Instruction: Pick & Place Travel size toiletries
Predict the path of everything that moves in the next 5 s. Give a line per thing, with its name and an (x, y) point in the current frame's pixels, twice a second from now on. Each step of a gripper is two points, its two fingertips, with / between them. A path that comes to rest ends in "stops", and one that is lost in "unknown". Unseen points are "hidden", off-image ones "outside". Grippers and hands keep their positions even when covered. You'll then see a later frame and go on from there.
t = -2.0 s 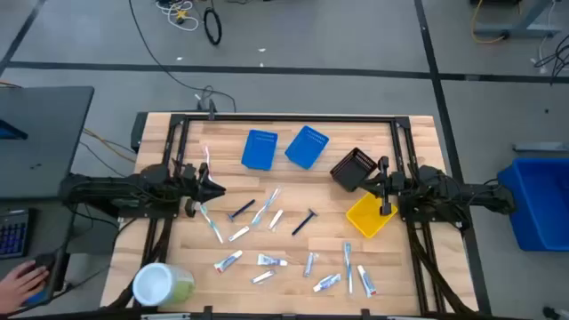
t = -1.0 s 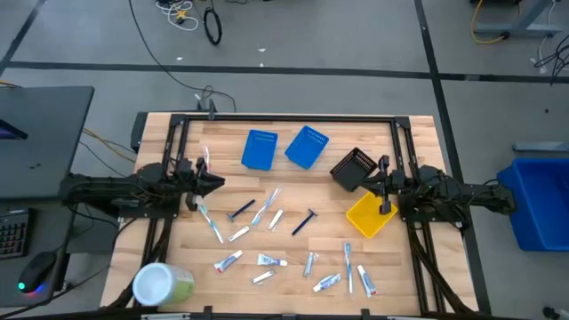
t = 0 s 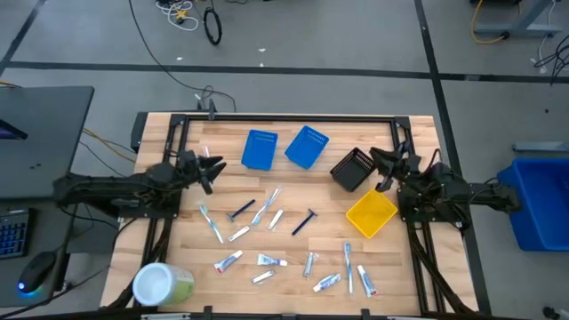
robot's left gripper: (223, 158)/(227, 164) (237, 161)/(239, 168) (247, 187)/(250, 195) (246, 202)/(248, 210) (245, 205)/(246, 208) (248, 199)/(249, 201) (267, 140)/(268, 141) (264, 138)/(266, 140) (264, 142)/(266, 143) (265, 146)/(267, 147) (265, 146)/(268, 149)
robot's right gripper: (371, 150)/(372, 147) (353, 155)/(354, 152) (309, 175)/(311, 166) (297, 183)/(299, 172) stops

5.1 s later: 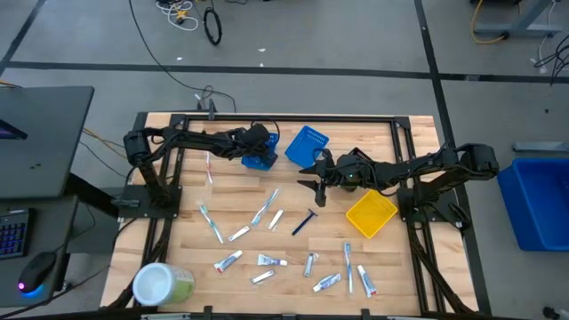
wrapped light blue toothbrush: (266, 206) (266, 206) (266, 206) (266, 206) (266, 206) (267, 206) (272, 201) (287, 177) (306, 150) (313, 145) (310, 147)
robot's left gripper: (264, 145)/(268, 148) (267, 137)/(273, 142) (267, 141)/(272, 148) (261, 185)/(265, 192) (259, 199)/(262, 205) (264, 204)/(267, 211) (267, 206)/(268, 207) (285, 179)/(285, 180) (306, 151)/(306, 152) (310, 145)/(310, 146) (305, 144)/(307, 147)
robot's right gripper: (298, 181)/(299, 173) (298, 181)/(299, 173) (300, 184)/(302, 175) (301, 184)/(302, 176) (301, 184)/(302, 176) (301, 184)/(302, 176) (301, 184)/(302, 176) (317, 184)/(318, 177) (331, 172)/(334, 166) stops

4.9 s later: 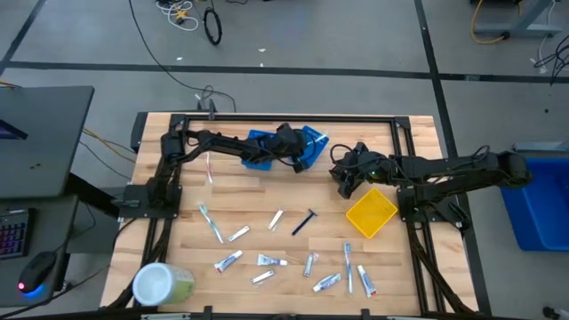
wrapped light blue toothbrush: (310, 148) (310, 147) (310, 147) (308, 144) (315, 134) (313, 138) stops
robot's left gripper: (305, 145)/(306, 147) (306, 143)/(309, 149) (306, 143)/(309, 148) (301, 144)/(302, 145) (308, 136)/(308, 136) (307, 137)/(309, 140) (304, 138)/(308, 144) (270, 149)/(273, 156) (251, 176)/(253, 182) (252, 187)/(254, 193) (257, 183)/(258, 189)
robot's right gripper: (330, 170)/(333, 163) (330, 170)/(333, 163) (329, 171)/(333, 163) (329, 172)/(332, 166) (329, 173)/(332, 166) (329, 172)/(332, 166) (329, 172)/(332, 166) (324, 172)/(327, 164) (314, 181)/(317, 175) (296, 195)/(297, 186) (277, 215)/(277, 204)

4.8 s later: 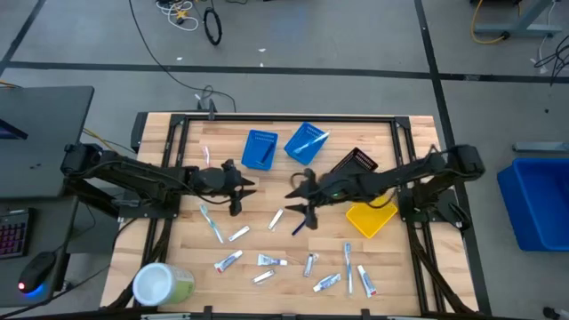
silver nail clipper: (276, 220) (275, 220) (276, 220) hidden hidden hidden hidden hidden (358, 167) stops
robot's left gripper: (255, 184)/(256, 191) (256, 183)/(258, 189) (256, 183)/(258, 189) (256, 183)/(258, 189) (256, 183)/(257, 189) (256, 183)/(258, 189) (256, 183)/(258, 189) (256, 181)/(258, 187) (253, 170)/(256, 176) stops
robot's right gripper: (285, 207)/(285, 197) (278, 222)/(276, 209) (280, 224)/(278, 212) (282, 220)/(282, 217) (330, 178)/(331, 175) (353, 168)/(355, 167) (354, 168)/(361, 163) (330, 168)/(337, 159) (321, 198)/(324, 188) (312, 247)/(309, 237) (327, 280)/(327, 267)

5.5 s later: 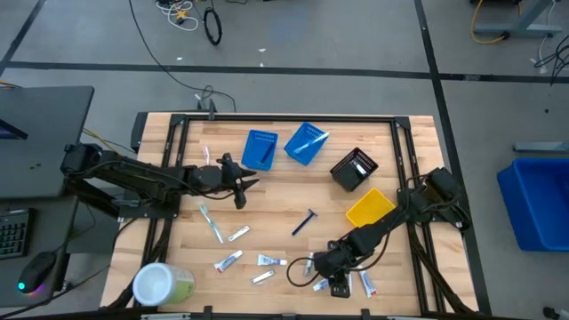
small toothpaste tube: (327, 283) (325, 282) (335, 244) hidden hidden hidden hidden (373, 212) stops
robot's right gripper: (332, 287)/(331, 276) (330, 281)/(330, 279) (344, 240)/(344, 239) (378, 206)/(379, 205) (382, 213)/(384, 212) (379, 212)/(383, 207) (350, 207)/(355, 201) (308, 208)/(309, 199) (301, 230)/(299, 219) (305, 226)/(304, 219) (299, 215)/(299, 214)

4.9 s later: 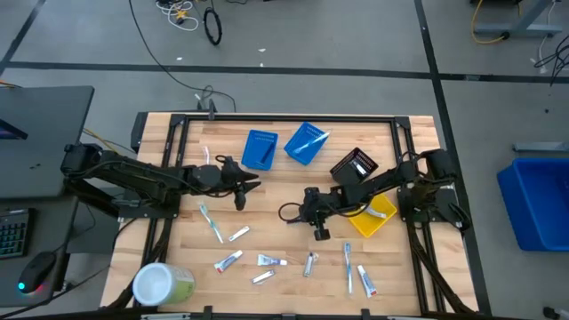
dark blue razor: (301, 220) (291, 211) (285, 206) (284, 205) (283, 205) (282, 204) (275, 190) (262, 159) (259, 153) stops
robot's left gripper: (258, 177)/(261, 183) (267, 191)/(268, 198) (281, 202)/(281, 212) (279, 204)/(279, 209) (280, 204)/(280, 209) (280, 204)/(281, 206) (280, 201)/(280, 202) (257, 156)/(258, 157) (255, 156)/(257, 158) (251, 149)/(257, 154) (215, 155)/(223, 155)
robot's right gripper: (303, 219)/(303, 219) (287, 206)/(287, 205) (286, 205)/(286, 204) (286, 205)/(286, 204) (286, 206)/(286, 205) (286, 204)/(286, 203) (285, 201)/(285, 195) (290, 182)/(293, 170) (290, 177)/(293, 168) (290, 180)/(292, 172) (289, 182)/(291, 174)

